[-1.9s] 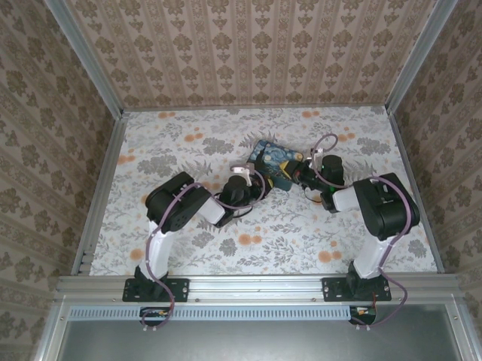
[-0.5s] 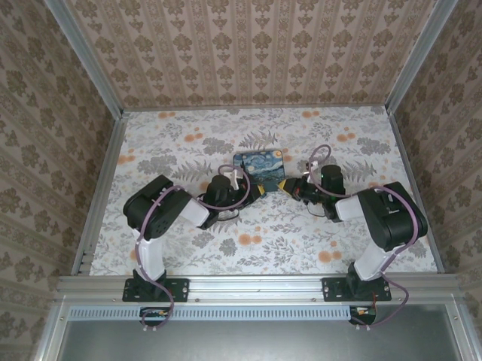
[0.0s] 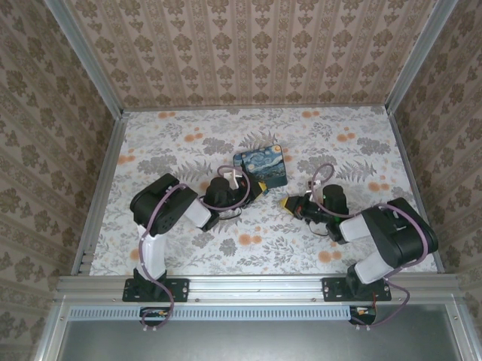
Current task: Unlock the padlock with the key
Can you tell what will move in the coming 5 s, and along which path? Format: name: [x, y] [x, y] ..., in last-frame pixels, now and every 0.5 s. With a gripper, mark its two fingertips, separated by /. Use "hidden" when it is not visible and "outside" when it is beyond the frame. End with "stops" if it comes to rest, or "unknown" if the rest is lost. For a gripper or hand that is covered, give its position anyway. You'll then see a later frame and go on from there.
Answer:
small metal key: [281, 202] [277, 200] [272, 200] [271, 197] stops
robot's right gripper: [281, 203]/[281, 203] [279, 200]/[279, 200] [273, 201]/[273, 201] [273, 198]/[273, 199] [272, 194]/[272, 195] stops

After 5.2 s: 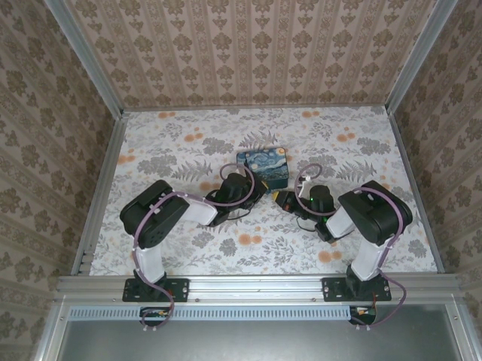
robot's right gripper: [273, 195]/[273, 195] [272, 192]/[273, 192] [272, 192]/[273, 193] [275, 201]/[276, 202] [277, 204]/[277, 204] [276, 206]/[276, 207] [274, 203]/[275, 203] [274, 201]/[274, 201] stops

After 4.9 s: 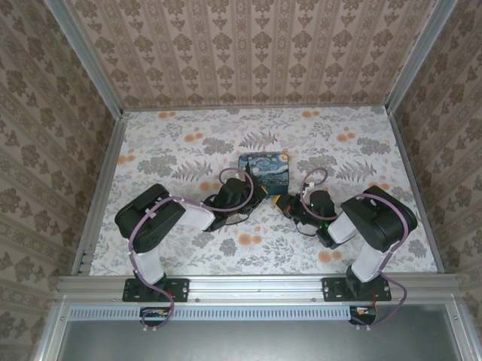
blue Starry Night tin box: [264, 174] [263, 172] [262, 170] [260, 168] [258, 164] [256, 162] stops
small blue padlock: [267, 196] [267, 194] [267, 192] [266, 188] [265, 184] [264, 182] [262, 180] stops
small metal key: [272, 199] [271, 197] [271, 195] [271, 191] [269, 187] [268, 185] [267, 183] [265, 182] stops
robot's left gripper: [265, 194]/[266, 193] [266, 193]/[266, 192] [266, 189]/[267, 188] [264, 186]/[265, 185] [264, 183]/[264, 183] [262, 184]/[262, 183] [259, 177]/[259, 176] [259, 179]/[259, 178] [258, 180]/[258, 180] [260, 181]/[260, 180] [259, 175]/[259, 175]
robot's right gripper: [273, 200]/[273, 200] [272, 199]/[272, 199] [273, 194]/[273, 194] [271, 191]/[271, 191] [271, 188]/[271, 188] [269, 187]/[270, 188] [266, 179]/[266, 179] [266, 181]/[266, 181] [265, 182]/[265, 183] [266, 182]/[266, 183] [265, 177]/[265, 178]

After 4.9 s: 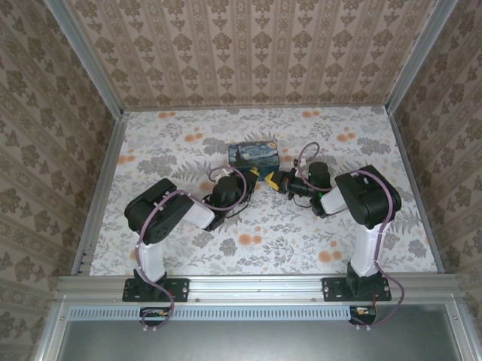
blue Starry Night tin box: [254, 161] [255, 161] [255, 162] [255, 162] [255, 162] [256, 164] [262, 169] [265, 171] stops
small blue padlock: [261, 177] [262, 177] [262, 177] [262, 177] [262, 178] [262, 181] [265, 187] [266, 191] [266, 193] [265, 194] hidden
small metal key: [264, 179] [265, 179] [266, 179] [265, 179] [266, 179] [266, 183] [269, 189] [270, 194] [270, 198] [270, 200] hidden
robot's left gripper: [259, 176]/[259, 175] [260, 176]/[260, 175] [261, 178]/[261, 178] [260, 176]/[260, 175] [261, 177]/[261, 176] [260, 181]/[260, 180] [263, 185]/[263, 184] [264, 192]/[264, 191] stops
robot's right gripper: [265, 178]/[265, 178] [266, 178]/[266, 178] [267, 181]/[267, 181] [266, 178]/[266, 178] [265, 177]/[265, 178] [264, 179]/[264, 182] [268, 186]/[271, 194] [273, 190]/[276, 196] [276, 206]/[287, 204] [274, 212]/[286, 205] [268, 208]/[278, 200]

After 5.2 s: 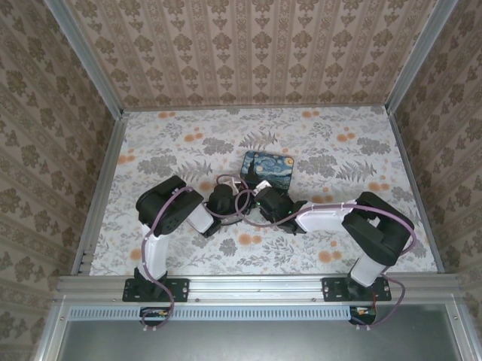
robot's left gripper: [264, 193]/[264, 192] [264, 192]/[264, 192] [263, 191]/[264, 191] [263, 192]/[263, 191] [260, 198]/[263, 192] [255, 196]/[262, 188] [229, 160]/[249, 153] [202, 142]/[229, 141] [205, 144]/[232, 144] [209, 150]/[235, 149] [209, 153]/[235, 152]
robot's right gripper: [268, 204]/[278, 197] [271, 198]/[275, 195] [269, 198]/[270, 197] [267, 197]/[278, 195] [266, 187]/[277, 188] [266, 179]/[275, 182] [269, 181]/[278, 185] [273, 183]/[283, 186] [269, 197]/[278, 197] [264, 196]/[274, 195] [261, 194]/[269, 193]

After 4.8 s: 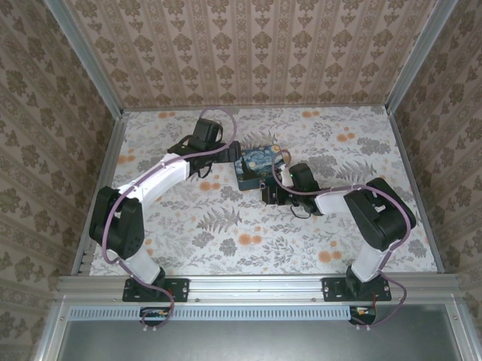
small blue padlock: [264, 190] [265, 190] [267, 191] [270, 190] [273, 190] [276, 189] [278, 187] [279, 185] [280, 183] [280, 181] [281, 178]
small metal key: hidden hidden [267, 200] [269, 200] [271, 200] [274, 199] [275, 196] [276, 193] [277, 191] [279, 188] [280, 186]
robot's left gripper: [209, 151]/[235, 150] [210, 153]/[235, 152] [211, 156]/[236, 155] [222, 166]/[248, 170] [224, 173]/[250, 178] [228, 174]/[254, 180] [232, 173]/[257, 179] [234, 172]/[259, 178] stops
robot's right gripper: [261, 195]/[271, 194] [263, 194]/[268, 194] [266, 195]/[267, 195] [270, 196]/[271, 197] [272, 197]/[273, 197] [275, 195]/[276, 196] [279, 190]/[280, 190] [279, 185]/[280, 186] [280, 184]/[281, 184] [281, 177]/[282, 177] [282, 177]/[283, 178]

